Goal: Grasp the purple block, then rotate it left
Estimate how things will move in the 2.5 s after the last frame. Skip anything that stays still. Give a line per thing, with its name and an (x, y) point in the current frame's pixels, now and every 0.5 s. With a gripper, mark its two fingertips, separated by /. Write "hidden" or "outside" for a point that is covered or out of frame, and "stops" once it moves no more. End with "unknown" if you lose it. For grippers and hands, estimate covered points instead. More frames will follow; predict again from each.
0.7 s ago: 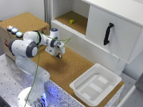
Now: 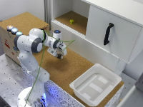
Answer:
dark purple block: (59, 56) (59, 56) (58, 53) (57, 50) (56, 50) (55, 51)
gripper: (62, 56)/(57, 52) (61, 55)/(59, 53) (61, 52)/(59, 51) (59, 46)/(56, 46) (59, 46)/(56, 46) (57, 47)/(54, 48)

